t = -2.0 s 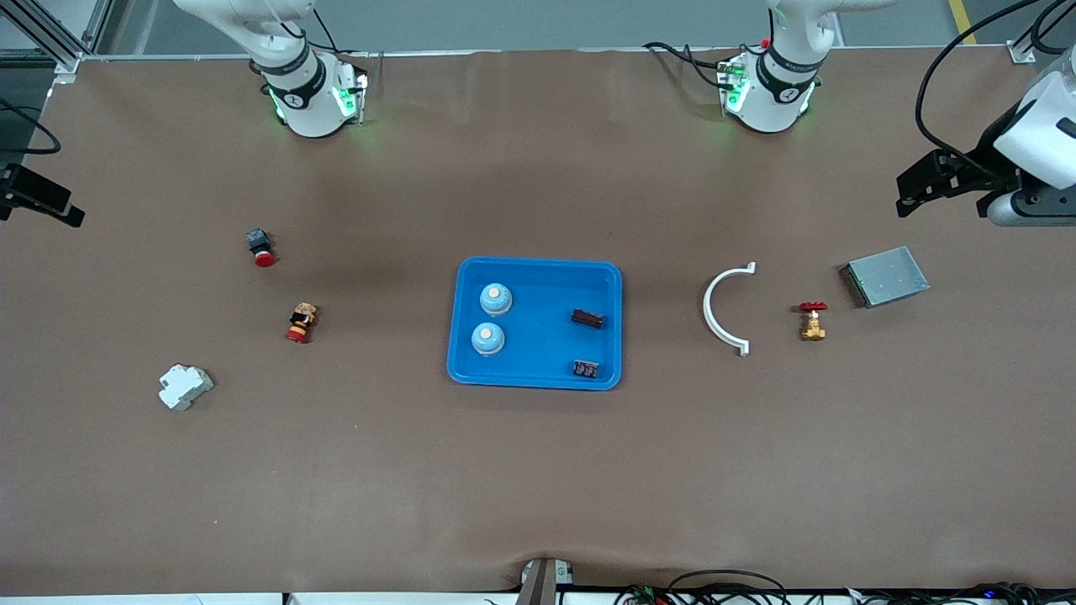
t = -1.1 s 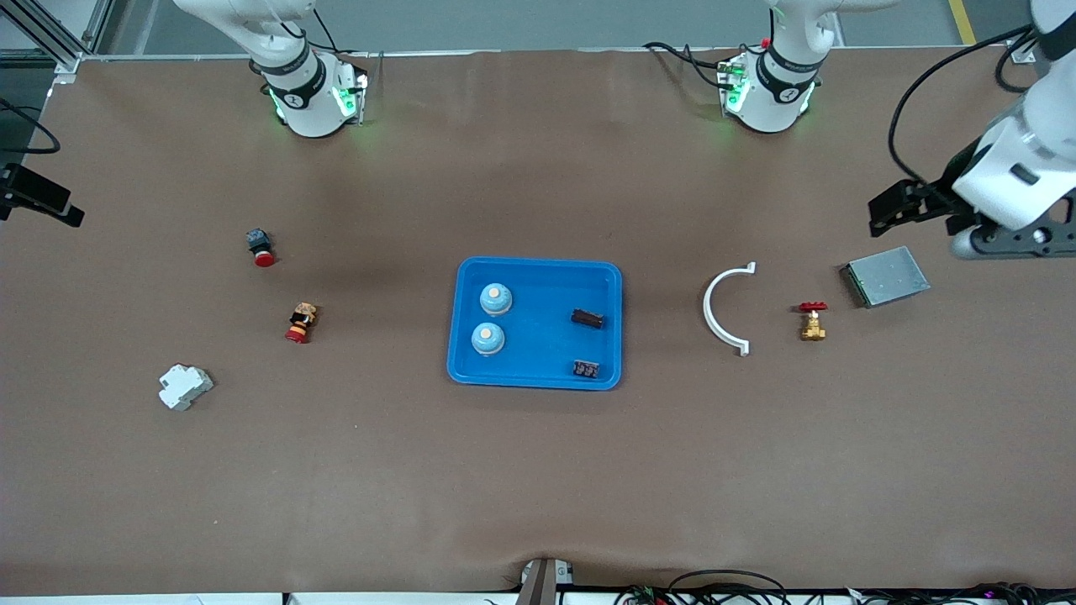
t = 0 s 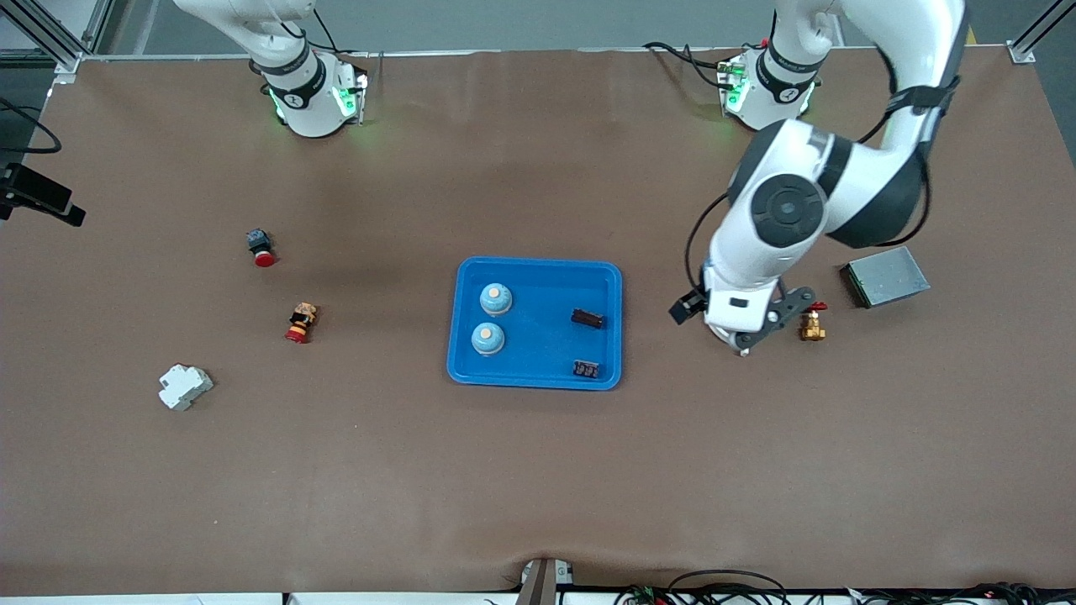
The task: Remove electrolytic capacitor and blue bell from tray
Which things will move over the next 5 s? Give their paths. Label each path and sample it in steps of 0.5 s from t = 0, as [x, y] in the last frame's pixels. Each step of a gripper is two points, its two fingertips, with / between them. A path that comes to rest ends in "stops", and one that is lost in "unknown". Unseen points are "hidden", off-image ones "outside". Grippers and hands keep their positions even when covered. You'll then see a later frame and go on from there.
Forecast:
dark cylindrical capacitor: [587, 318] [587, 318] [587, 318] [587, 318] [587, 318] [614, 323] [645, 329] [677, 334] [735, 327] [761, 319] [755, 317]
robot's left gripper: [684, 314]/[727, 283] [629, 323]/[658, 285] [594, 329]/[615, 290] [587, 328]/[599, 293] [581, 327]/[589, 302] [583, 325]/[587, 312] [589, 337]/[594, 324] [673, 344]/[679, 330] [735, 337]/[741, 322] [755, 321]/[760, 307] [753, 323]/[757, 310]
robot's right gripper: [13, 214]/[81, 220] [47, 210]/[107, 219] [137, 188]/[195, 204] [259, 167]/[317, 187] [369, 223]/[421, 241] [421, 268]/[469, 285] [457, 291]/[502, 302] [460, 304]/[505, 307] [465, 305]/[509, 306] [473, 298]/[516, 298] [474, 295]/[516, 294]

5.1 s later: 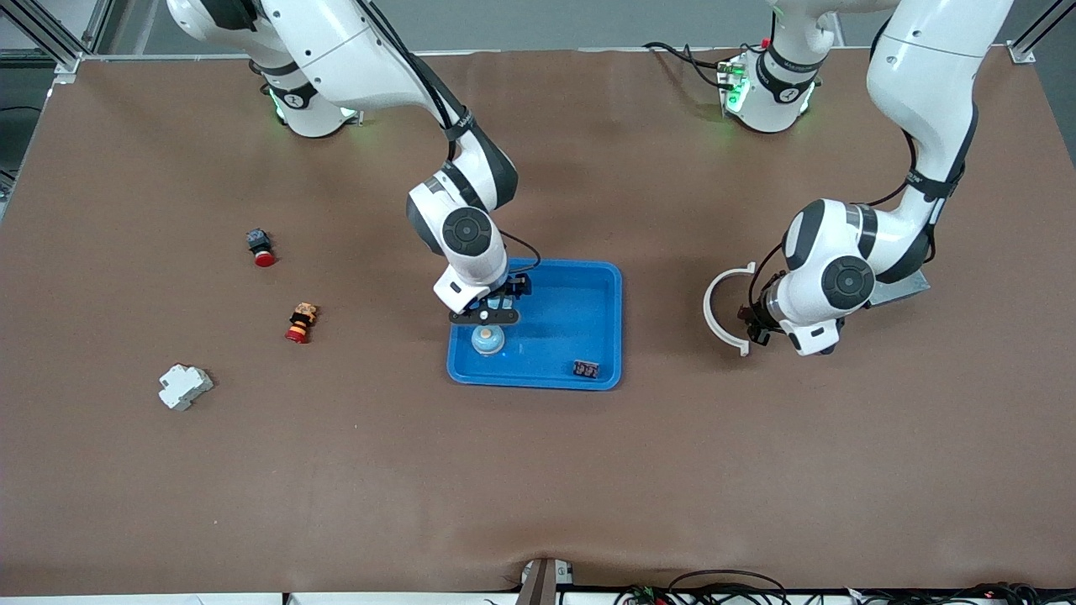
light blue bell: [496, 299] [496, 299] [496, 299] [482, 284] [365, 245] [210, 256] [211, 291] [229, 317] [238, 333] [245, 336] [247, 338]
robot's left gripper: [751, 322]/[755, 310] [750, 332]/[760, 302] [765, 340]/[779, 297] [752, 357]/[764, 311] [689, 375]/[696, 327] [636, 375]/[643, 329] [595, 376]/[601, 332] [586, 375]/[592, 332] [586, 378]/[591, 336] [578, 375]/[585, 334] [579, 373]/[584, 337]
robot's right gripper: [474, 295]/[516, 294] [476, 296]/[513, 296] [480, 297]/[509, 297] [459, 273]/[492, 271] [345, 241]/[383, 235] [195, 255]/[231, 242] [192, 293]/[225, 279] [209, 323]/[240, 309] [223, 333]/[251, 321] [230, 337]/[258, 325] [232, 341]/[260, 329]

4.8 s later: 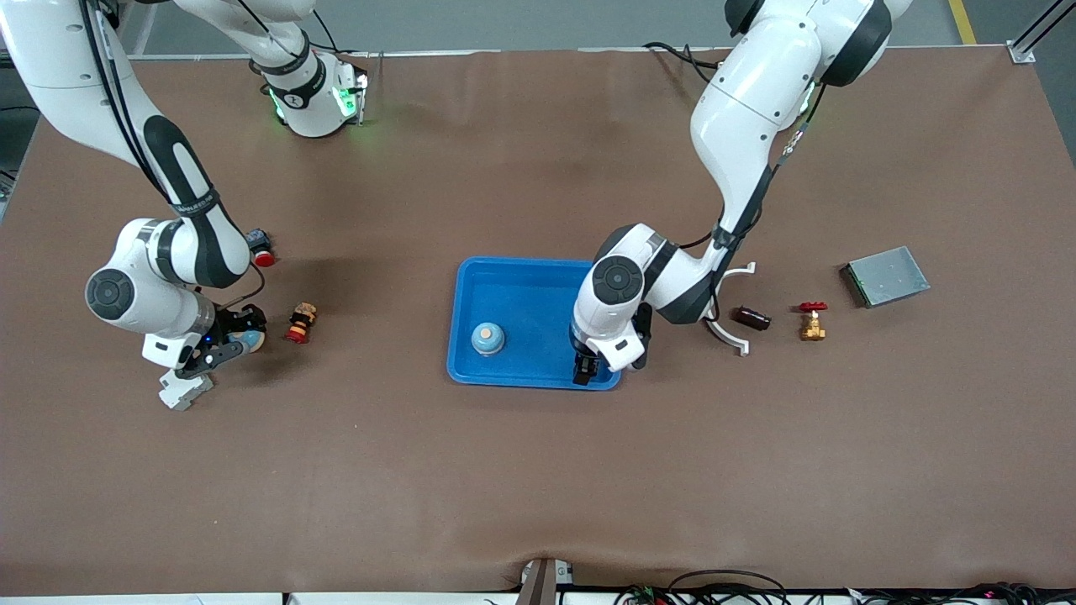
black capacitor with silver markings: [585, 368] [585, 368] [592, 365] [633, 365] [754, 365] [865, 351] [897, 341] [874, 343] [859, 350] stops
robot's left gripper: [578, 374]/[585, 334] [580, 366]/[583, 346] [587, 363]/[589, 347] [625, 358]/[628, 341] [752, 358]/[757, 341] [856, 345]/[864, 330] [890, 340]/[899, 326] [868, 340]/[877, 327] [855, 346]/[869, 326] [856, 362]/[880, 326] [871, 381]/[896, 346]
robot's right gripper: [231, 341]/[259, 328] [226, 343]/[262, 327] [214, 338]/[254, 320] [221, 330]/[264, 319] [271, 316]/[318, 320] [356, 303]/[402, 316] [405, 311]/[451, 325] [443, 328]/[489, 337] [449, 338]/[495, 339] [472, 336]/[517, 334] [467, 340]/[512, 338]

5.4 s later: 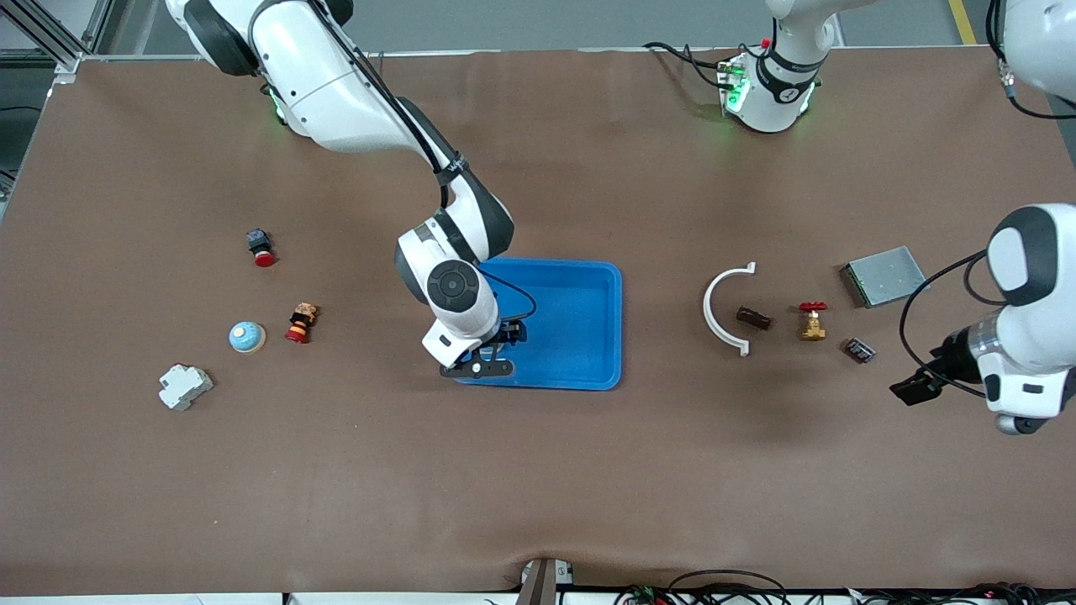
light blue bell: [488, 339] [488, 339] [488, 339] [488, 339] [483, 339] [446, 337] [365, 337] [313, 347] [322, 355] [335, 357] [338, 358]
robot's left gripper: [898, 391]/[934, 357] [936, 363]/[988, 338] [968, 301]/[1034, 281] [955, 231]/[1024, 216] [935, 197]/[1003, 186] [927, 197]/[995, 187] [909, 202]/[977, 193] [903, 204]/[970, 195] [900, 204]/[967, 195] [896, 208]/[962, 199] [883, 210]/[949, 203]
robot's right gripper: [467, 343]/[511, 340] [467, 343]/[510, 341] [466, 342]/[509, 340] [473, 342]/[503, 341] [472, 343]/[502, 342] [438, 333]/[472, 333] [343, 335]/[380, 331] [289, 354]/[323, 346] [309, 359]/[340, 351] [319, 361]/[349, 353] [323, 363]/[352, 356]

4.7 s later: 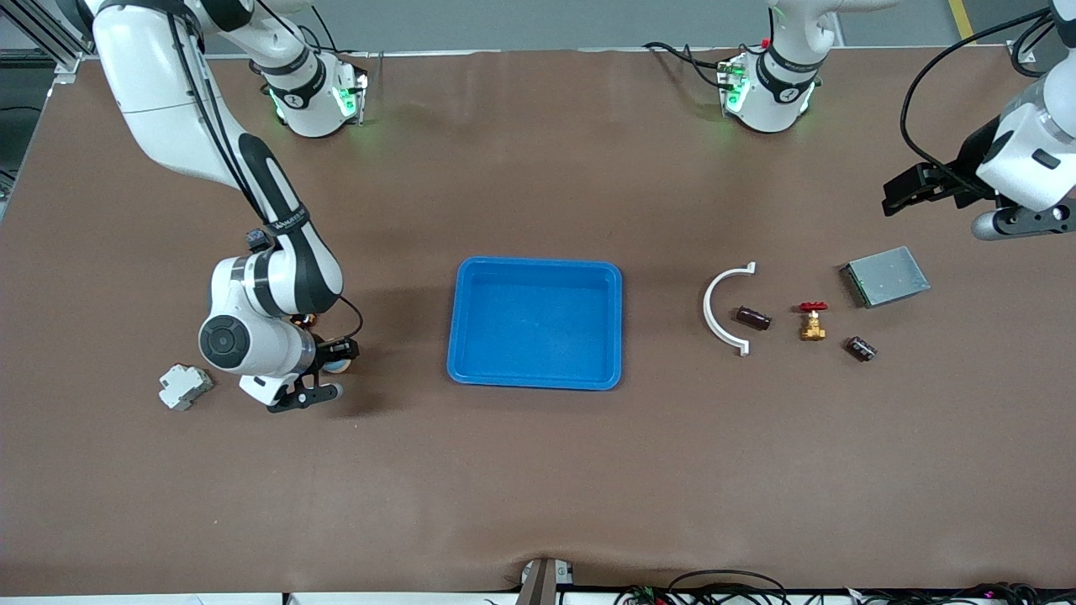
robot's left gripper: [887, 210]/[953, 202] [884, 210]/[950, 203] [891, 213]/[961, 206] [897, 213]/[968, 206] [899, 214]/[969, 207] [901, 215]/[972, 208] [901, 216]/[972, 209] [899, 226]/[970, 219] [897, 233]/[967, 227] [891, 237]/[961, 230] [889, 237]/[959, 230]
robot's right gripper: [321, 362]/[350, 354] [323, 364]/[352, 356] [314, 366]/[356, 355] [282, 338]/[327, 328] [184, 286]/[238, 278] [80, 248]/[146, 243] [59, 251]/[126, 249] [41, 241]/[108, 243] [31, 225]/[100, 226] stops

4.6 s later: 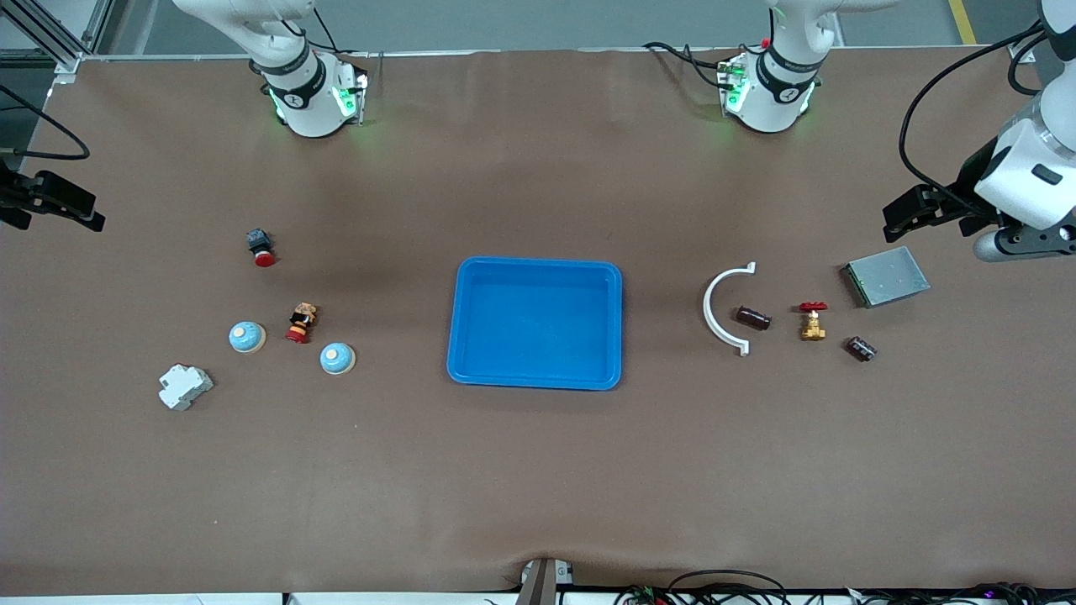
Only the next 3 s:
robot's left gripper: [890, 237]/[959, 230] [889, 236]/[958, 230] [885, 237]/[955, 231] [862, 230]/[932, 227] [899, 212]/[971, 206] [901, 204]/[973, 197] [905, 206]/[977, 199]

